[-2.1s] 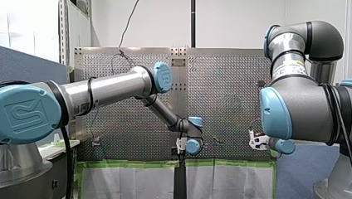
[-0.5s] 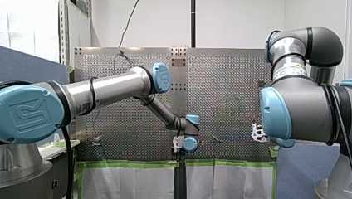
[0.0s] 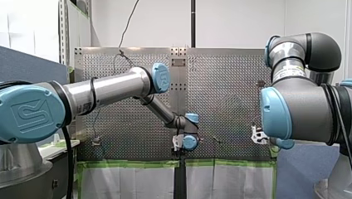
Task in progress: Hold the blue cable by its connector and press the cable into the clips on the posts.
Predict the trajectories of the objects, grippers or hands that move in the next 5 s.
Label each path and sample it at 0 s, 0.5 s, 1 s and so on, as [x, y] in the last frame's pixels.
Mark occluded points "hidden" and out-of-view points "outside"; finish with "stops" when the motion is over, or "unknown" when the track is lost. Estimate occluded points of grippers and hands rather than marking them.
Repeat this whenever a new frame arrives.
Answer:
robot's left gripper: [195, 137] [196, 142] [201, 146] [208, 149] [212, 142] [217, 142] [217, 143] [217, 143] [216, 144] [214, 135] [204, 124]
robot's right gripper: [260, 133] [258, 132] [258, 132] [257, 134] [257, 135] [256, 135] [255, 136] stops

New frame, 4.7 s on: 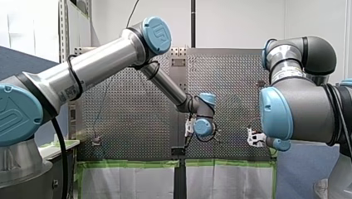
robot's left gripper: [213, 128] [199, 122] [197, 117] [192, 108] [186, 101] [179, 93] [172, 84] [169, 96] [164, 104] stops
robot's right gripper: [254, 136] [252, 137] [251, 137] [249, 136] [249, 136] [248, 136] [250, 130] [252, 123] [252, 115] [250, 109] [250, 109]

